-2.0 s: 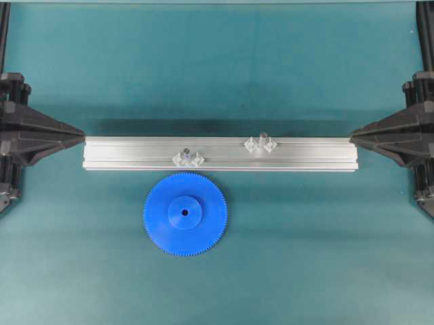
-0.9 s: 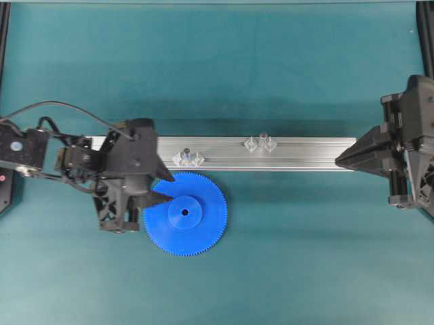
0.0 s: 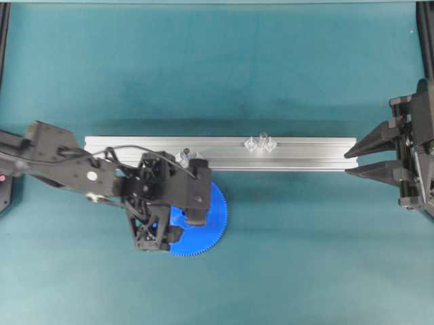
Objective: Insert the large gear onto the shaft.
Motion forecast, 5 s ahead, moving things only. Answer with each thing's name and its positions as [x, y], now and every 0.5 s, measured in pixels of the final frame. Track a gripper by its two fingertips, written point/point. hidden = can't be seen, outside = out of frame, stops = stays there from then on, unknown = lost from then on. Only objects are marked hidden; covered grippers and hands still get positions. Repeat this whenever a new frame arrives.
large blue gear: [185, 214] [185, 214] [185, 214] [185, 214] [185, 214] [195, 205] [220, 183] [245, 161] [265, 152] [272, 138] [290, 123]
left gripper: [189, 194]/[184, 230] [189, 196]/[184, 230] [188, 197]/[184, 229] [188, 198]/[184, 228] [188, 198]/[184, 228] [198, 189]/[194, 219] [223, 167]/[219, 197] [248, 144]/[244, 175] [267, 135]/[263, 166] [274, 120]/[272, 153] [290, 104]/[290, 139]
right gripper: [344, 156]/[344, 171] [345, 158]/[346, 173] [349, 158]/[350, 173] [349, 159]/[351, 173] [350, 159]/[351, 174] [352, 159]/[353, 174] [356, 158]/[357, 174] [360, 157]/[361, 173] stops

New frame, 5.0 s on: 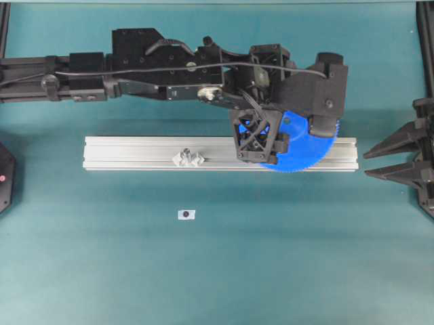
large blue gear: [290, 123] [265, 134] [265, 137] [266, 136] [266, 135] [265, 135] [264, 135] [264, 135] [263, 135] [262, 141] [262, 142]
left gripper: [290, 104]/[290, 139] [267, 116]/[265, 149] [267, 119]/[265, 151] [268, 118]/[265, 150] [266, 117]/[264, 149] [266, 117]/[264, 149] [266, 117]/[265, 149] [266, 117]/[266, 149] [267, 117]/[266, 149] [267, 120]/[266, 152] [268, 121]/[267, 153]

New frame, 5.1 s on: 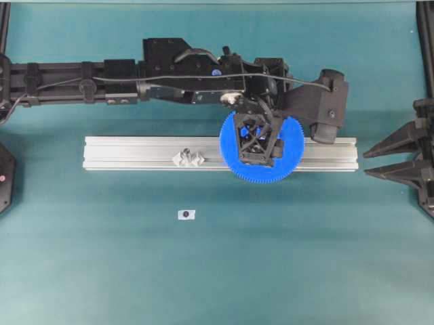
left gripper: [269, 121]/[267, 153] [264, 105]/[265, 139] [271, 105]/[272, 139] [267, 96]/[269, 131] [262, 97]/[264, 130] [239, 80]/[241, 116] [193, 94]/[195, 129] [163, 107]/[164, 143] [153, 119]/[152, 155] [146, 123]/[144, 159] [144, 125]/[143, 160]
right gripper: [363, 156]/[363, 171] [366, 156]/[366, 171] [366, 156]/[367, 172] [366, 156]/[367, 172] [367, 152]/[368, 168] [369, 147]/[370, 163] [371, 143]/[372, 160] stops

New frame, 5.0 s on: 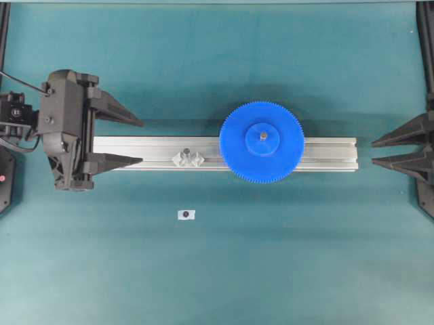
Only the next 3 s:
left gripper: [144, 125]/[143, 160] [144, 126]/[144, 161] [147, 127]/[147, 161] [149, 131]/[148, 165] [147, 133]/[146, 167] [137, 133]/[136, 168] [127, 133]/[126, 168]

